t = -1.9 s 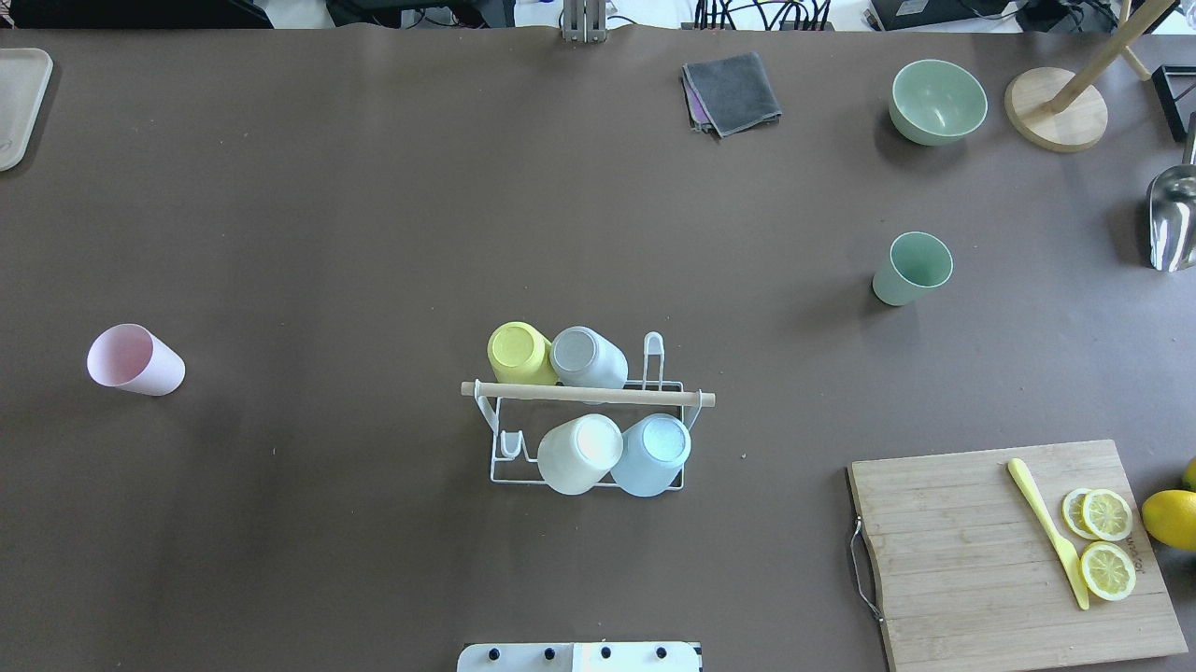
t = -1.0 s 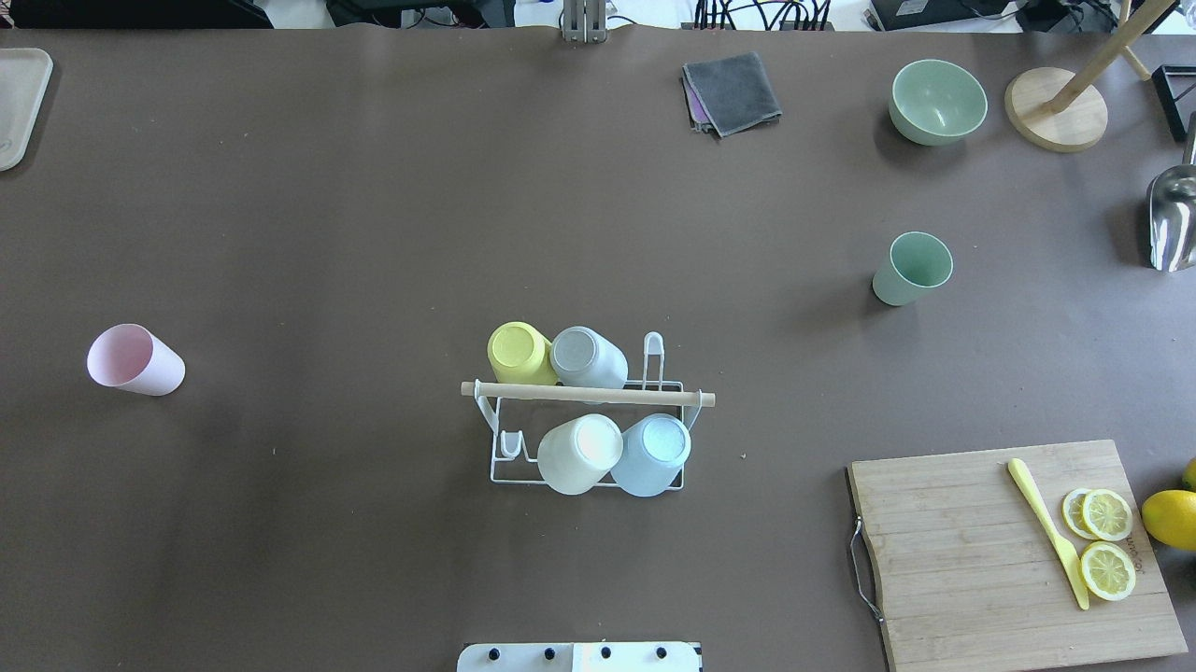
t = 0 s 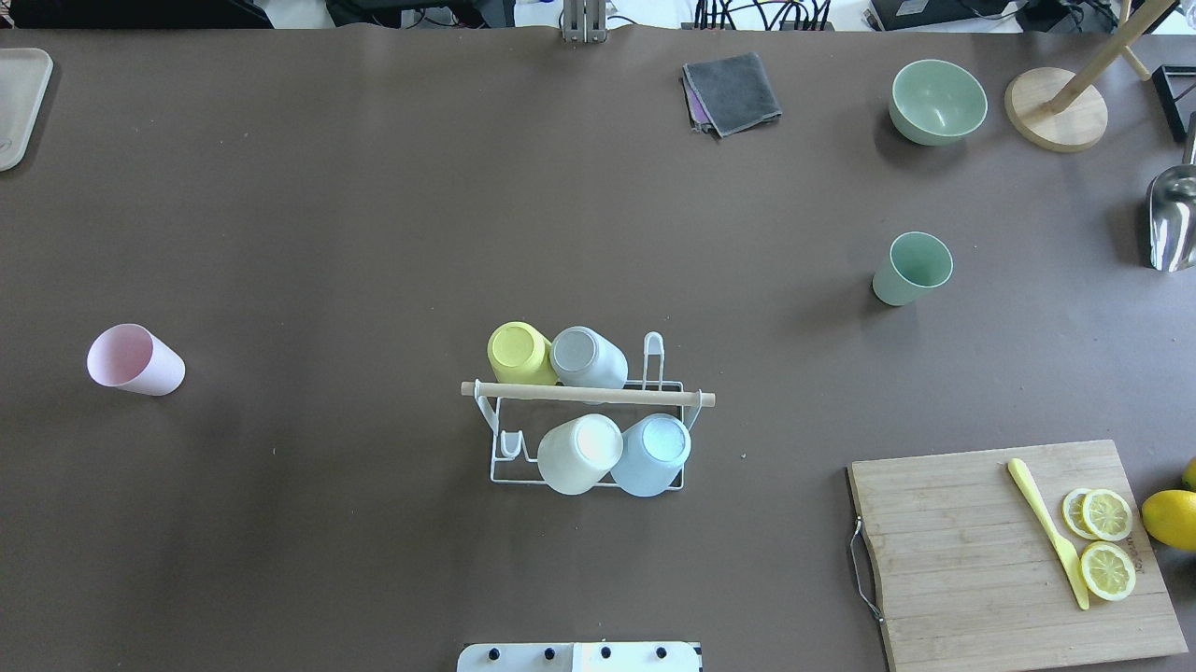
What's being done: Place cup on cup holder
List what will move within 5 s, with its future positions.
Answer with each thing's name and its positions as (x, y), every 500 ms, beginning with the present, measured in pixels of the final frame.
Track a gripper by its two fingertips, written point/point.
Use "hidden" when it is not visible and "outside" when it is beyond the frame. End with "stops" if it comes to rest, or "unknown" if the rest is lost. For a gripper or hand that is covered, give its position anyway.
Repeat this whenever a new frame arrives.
robot's left gripper: outside outside outside outside outside outside outside outside outside outside/(20, 198) outside/(89, 225)
robot's right gripper: outside outside outside outside (1157, 253)/outside (1013, 250)/(1076, 218) (919, 217)/(973, 181) (856, 210)/(897, 168) (845, 247)/(871, 197) (851, 286)/(868, 232) (861, 307)/(871, 251)

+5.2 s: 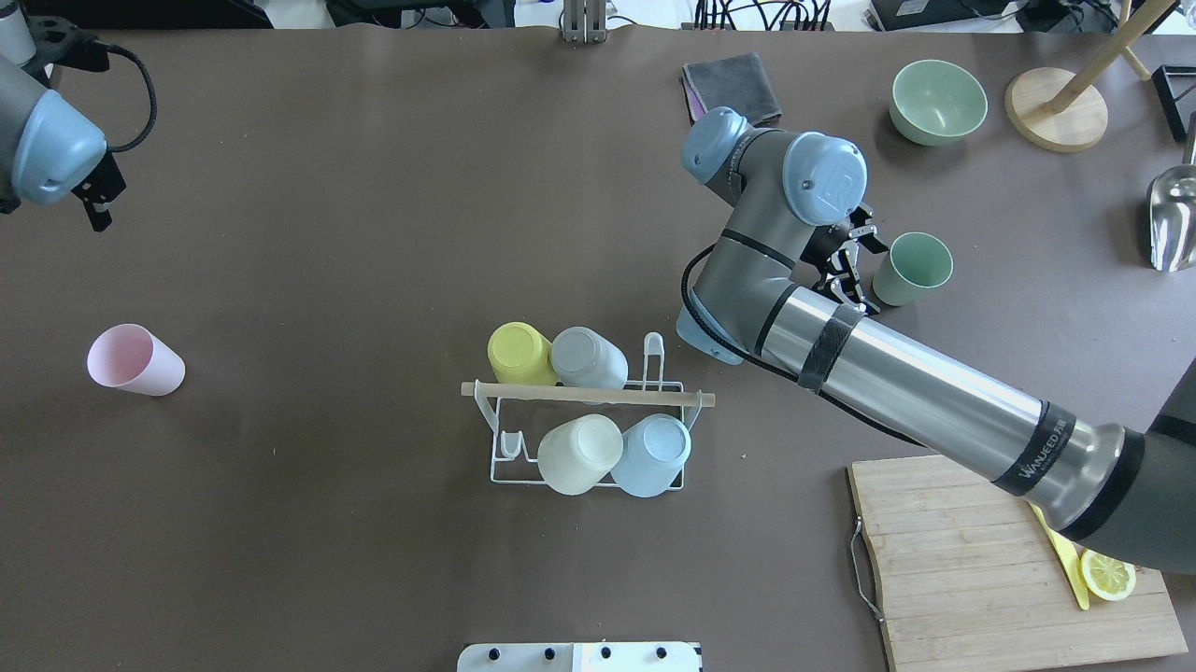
pink cup: (136, 360) (136, 360) (136, 360) (136, 360) (136, 360) (136, 360) (136, 360) (136, 360) (133, 363) (116, 350) (89, 319)
green cup: (912, 269) (919, 271) (921, 273) (921, 273) (926, 272) (933, 270) (942, 270) (953, 263) (987, 234) (1028, 211) (1064, 203)
robot's left gripper: (12, 209)/(98, 227) (53, 228)/(127, 250) (111, 278)/(177, 300) (133, 309)/(195, 332) (134, 326)/(191, 352) (123, 340)/(182, 364) (116, 347)/(176, 370) (115, 352)/(176, 373) (122, 361)/(170, 377) (114, 361)/(160, 376) (79, 317)/(127, 340)
robot's right gripper: (865, 312)/(873, 256) (874, 322)/(878, 264) (889, 318)/(889, 261) (905, 313)/(901, 257) (917, 312)/(912, 257) (928, 312)/(922, 257) (938, 314)/(933, 259) (951, 302)/(946, 260) (981, 274)/(974, 233) (1021, 249)/(1021, 203) (1063, 231)/(1070, 180)

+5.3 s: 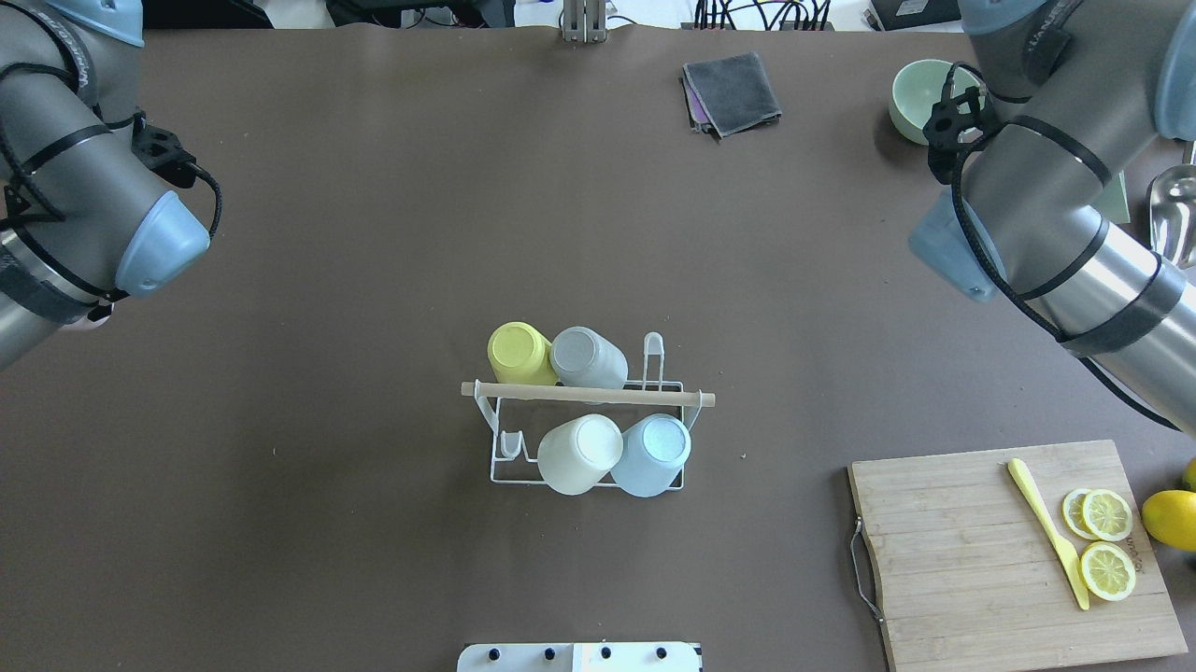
pink cup: (71, 299) hidden (97, 226) (164, 203) (287, 175) (354, 197) (449, 278) (478, 363) (496, 382) (510, 400) (510, 416)
green cup: (1088, 198) (1093, 202) hidden hidden hidden (966, 218) (868, 212) (800, 207) (736, 213) (681, 227) (656, 260)
robot's left gripper: (48, 286)/(95, 317) (40, 269)/(88, 303) (107, 199)/(156, 235) (223, 148)/(268, 181) (314, 153)/(353, 186) (392, 184)/(424, 225) (460, 252)/(493, 295) (467, 328)/(506, 377) (483, 349)/(525, 398) (510, 365)/(551, 412) (509, 382)/(548, 430)
robot's right gripper: (1067, 243)/(1067, 192) (1074, 249)/(1067, 200) (1065, 219)/(1059, 167) (1022, 232)/(1017, 181) (983, 259)/(984, 208) (913, 279)/(911, 230) (833, 258)/(839, 208) (768, 242)/(783, 193) (698, 233)/(721, 193) (629, 234)/(658, 199) (595, 276)/(627, 237)

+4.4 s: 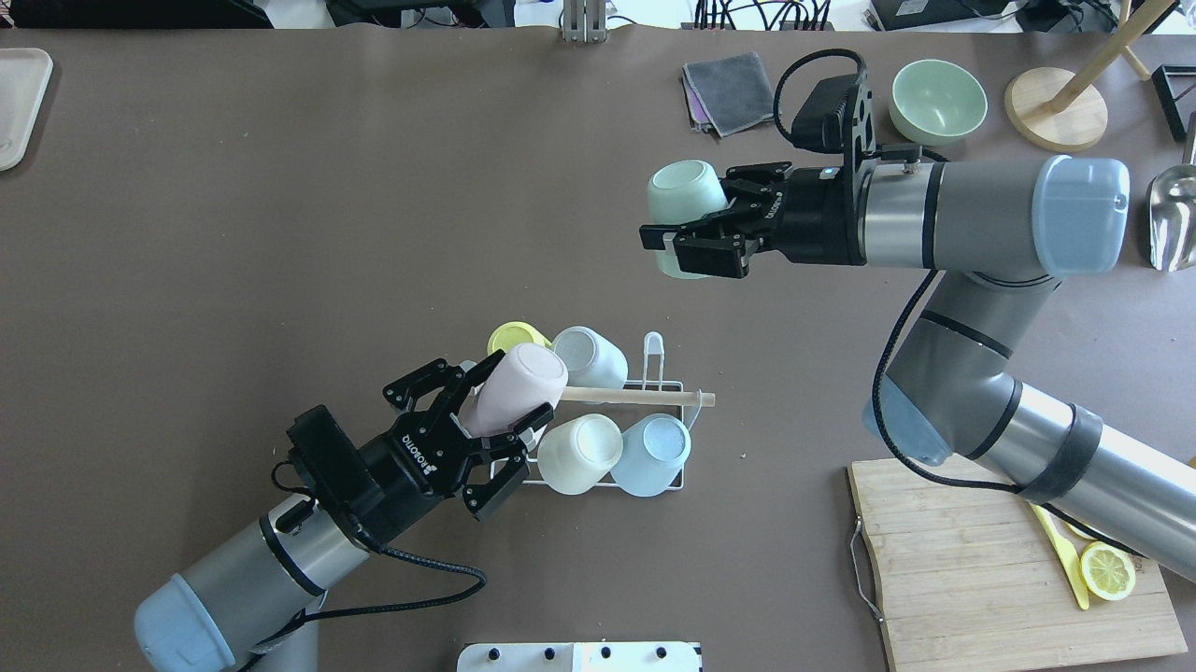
pink cup: (510, 396) (510, 412) (511, 422) (512, 421) (512, 418) (512, 413) (511, 414) (516, 427) (514, 442) stops
green cup: (688, 218) (663, 251) (648, 283) (652, 306) (652, 312) (650, 314) (650, 339) (649, 353) stops
robot's left gripper: (507, 359)/(549, 406) (509, 379)/(549, 427) (507, 388)/(545, 436) (509, 388)/(548, 436) (509, 385)/(548, 433) (508, 379)/(548, 426) (507, 381)/(546, 428) (502, 379)/(543, 428) (483, 373)/(538, 437) (466, 325)/(526, 393) (452, 232)/(508, 302)
robot's right gripper: (643, 229)/(672, 194) (596, 267)/(628, 230) (600, 294)/(631, 254) (607, 323)/(637, 283) (605, 328)/(635, 287) (602, 329)/(632, 288) (601, 344)/(640, 288) (601, 347)/(640, 292) (599, 344)/(638, 289) (613, 316)/(653, 262) (678, 274)/(720, 227)

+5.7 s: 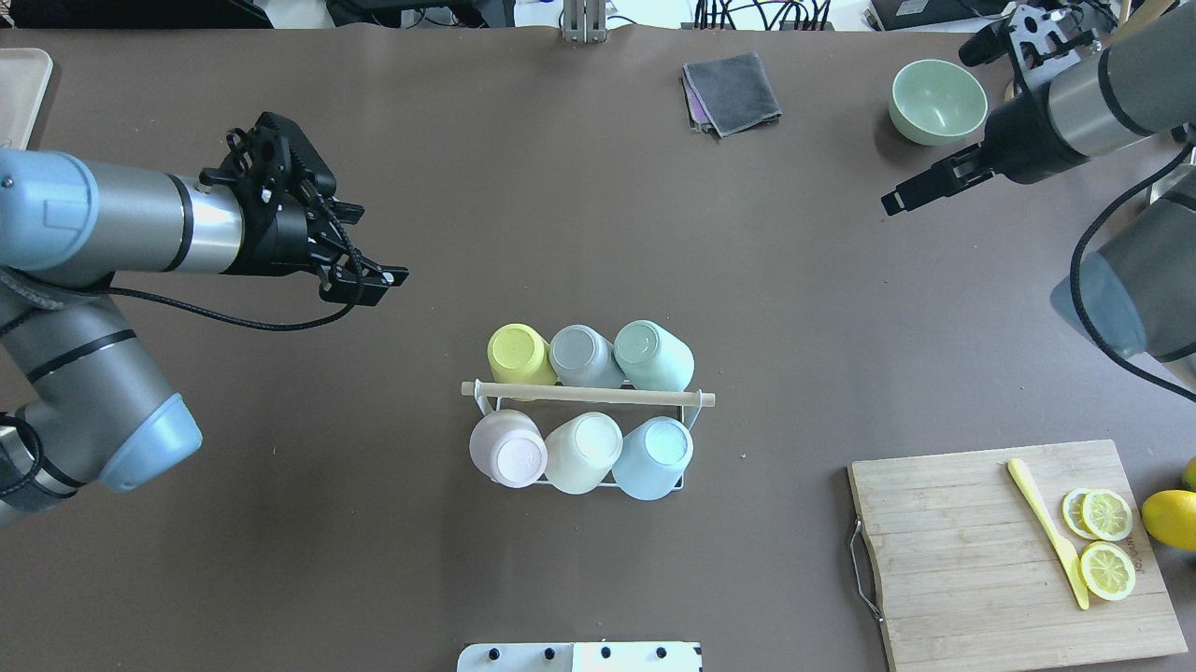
robot's left gripper: (361, 218)/(402, 275) (275, 234)/(324, 277) (156, 230)/(220, 261) outside/(21, 243) outside outside outside outside stops
robot's right gripper: (880, 210)/(933, 186) (1046, 218)/(1106, 218) outside outside outside outside outside stops

